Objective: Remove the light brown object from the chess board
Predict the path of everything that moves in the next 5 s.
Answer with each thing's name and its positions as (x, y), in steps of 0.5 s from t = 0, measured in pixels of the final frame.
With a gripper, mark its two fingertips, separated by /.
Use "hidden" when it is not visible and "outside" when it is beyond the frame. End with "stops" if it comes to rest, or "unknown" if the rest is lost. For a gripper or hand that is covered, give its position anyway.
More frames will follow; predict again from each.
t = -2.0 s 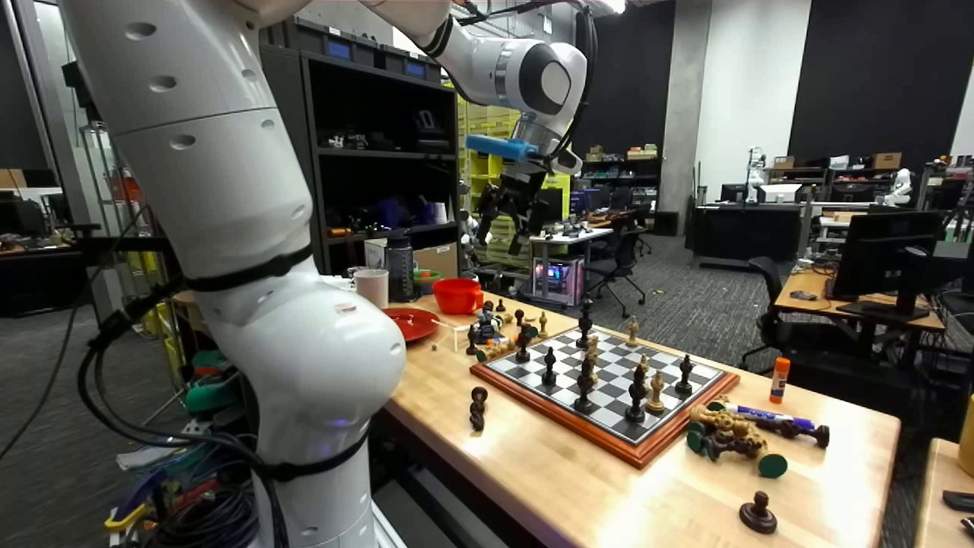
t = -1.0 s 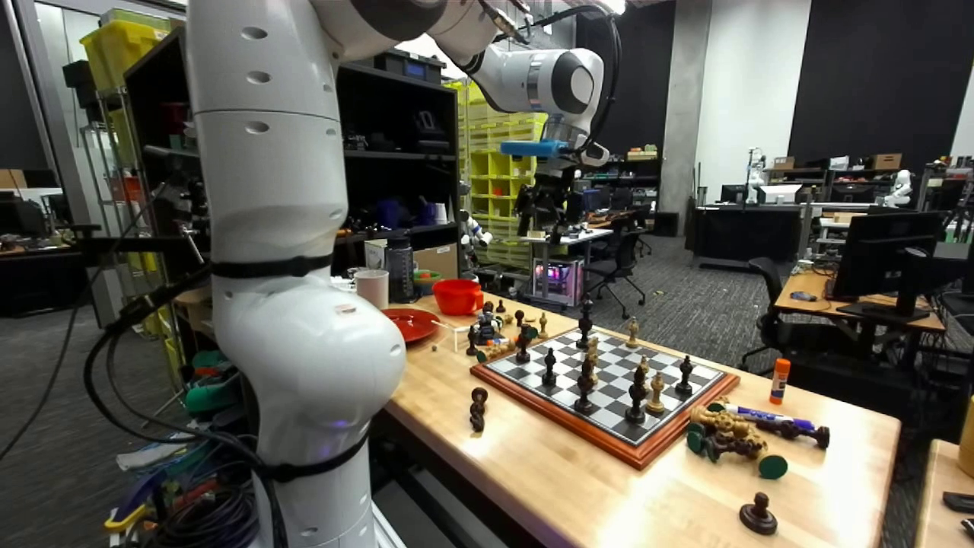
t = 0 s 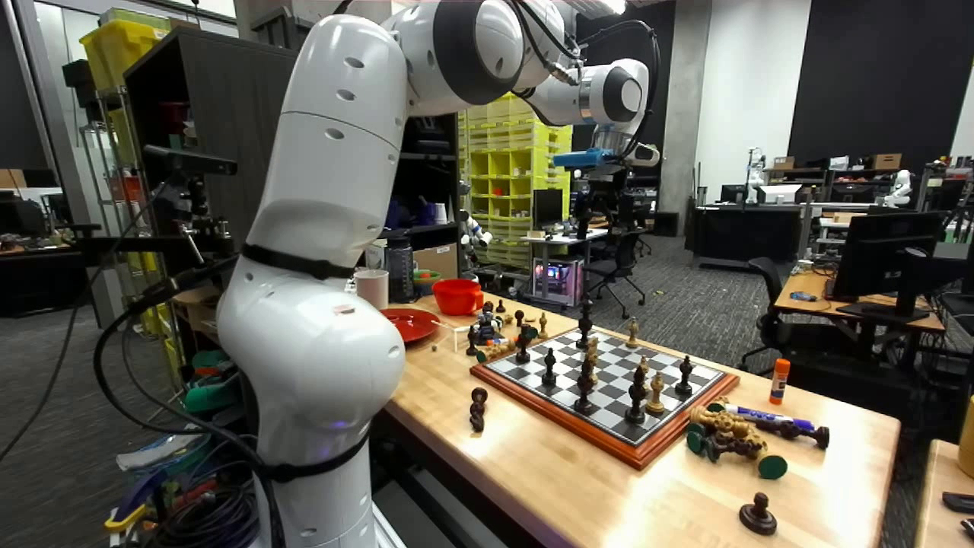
light brown chess piece: (632, 332) (632, 332) (632, 332) (632, 332) (632, 332) (632, 332) (632, 332) (647, 320) (684, 315) (704, 328) (703, 342)
gripper: (609, 246)/(581, 240) (626, 256)/(600, 248) (660, 289)/(634, 279) (657, 310)/(633, 300) (653, 320)/(630, 309) (648, 327)/(630, 319) (638, 328)/(632, 325) (649, 319)/(643, 316) (693, 307)/(687, 305) (714, 323)/(707, 321) (710, 335)/(704, 333)

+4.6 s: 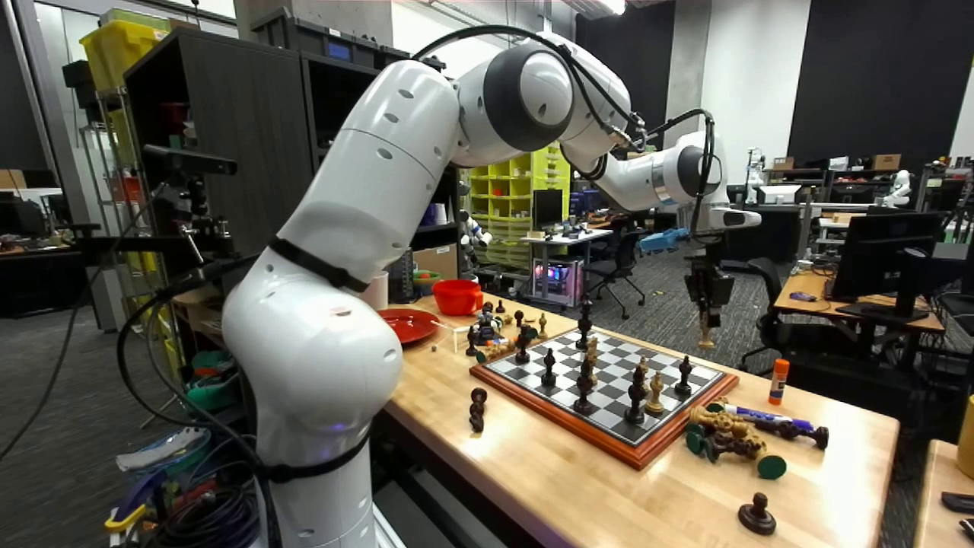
light brown chess piece: (706, 332) (702, 345) (700, 354) (698, 361) stops
gripper: (714, 325)/(707, 324) (709, 337)/(703, 336) (709, 349)/(703, 347) (705, 354)/(700, 352) (708, 359)/(702, 356) (703, 358)/(698, 355) (705, 358)/(700, 355) (706, 358)/(701, 355) (710, 359)/(702, 354) (720, 346)/(699, 337) (714, 311)/(690, 302)

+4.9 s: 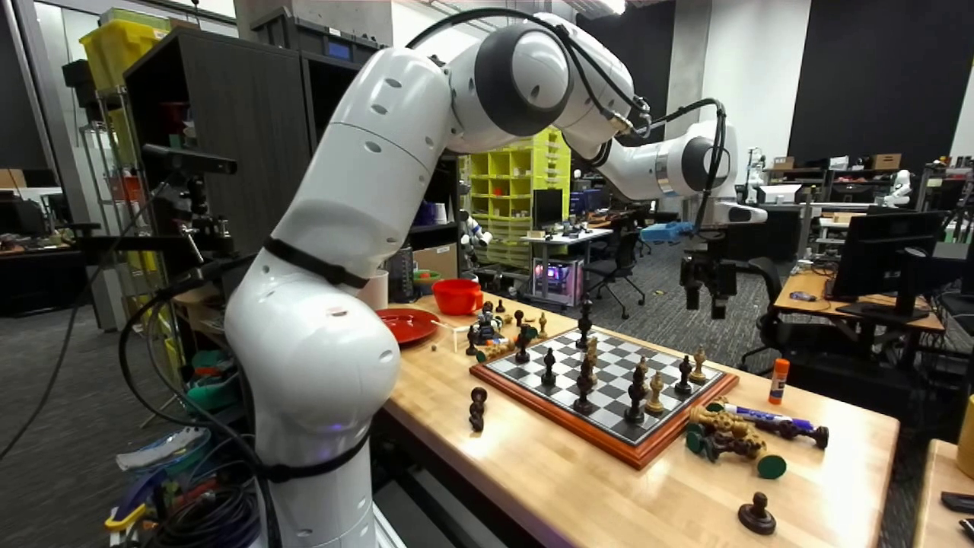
gripper: (717, 318)/(693, 309) (682, 308)/(661, 298) (677, 311)/(656, 301) (675, 318)/(655, 309) (666, 330)/(651, 320) (657, 346)/(644, 332) (647, 355)/(635, 342) (647, 360)/(635, 345) (644, 363)/(636, 352) (641, 358)/(639, 355) (643, 353)/(641, 351)

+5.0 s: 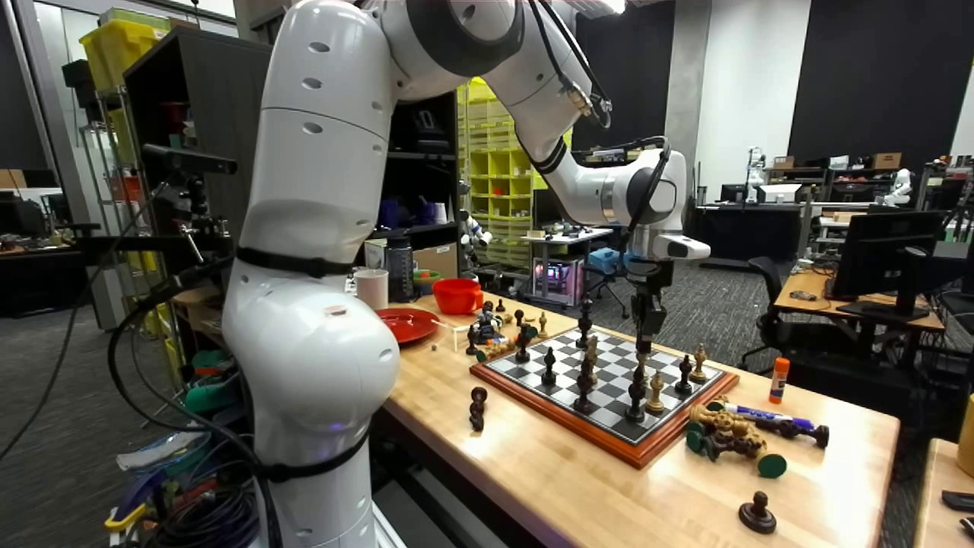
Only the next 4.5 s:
light brown chess piece: (641, 365) (651, 345) (663, 344) (672, 349) (673, 355) stops
gripper: (643, 353)/(641, 351) (652, 334)/(650, 333) (662, 334)/(660, 332) (674, 338)/(672, 336) (675, 346)/(673, 345) (675, 346)/(673, 344) (678, 346)/(676, 344) (680, 351)/(672, 342) (682, 332)/(668, 319) (664, 314)/(644, 303)

